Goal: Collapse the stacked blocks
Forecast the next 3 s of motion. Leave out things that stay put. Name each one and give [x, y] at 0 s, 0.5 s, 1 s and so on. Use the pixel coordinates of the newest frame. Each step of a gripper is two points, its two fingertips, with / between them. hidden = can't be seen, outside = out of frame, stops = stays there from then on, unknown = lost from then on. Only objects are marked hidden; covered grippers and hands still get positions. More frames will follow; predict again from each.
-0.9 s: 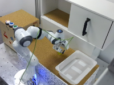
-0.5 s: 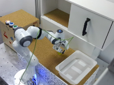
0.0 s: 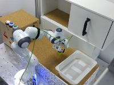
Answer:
gripper: [65, 48]/[60, 46] [65, 47]/[60, 45] [66, 50]/[61, 47] [65, 51]/[63, 49] [64, 52]/[64, 51] [64, 51]/[64, 51] [59, 48]/[59, 48]

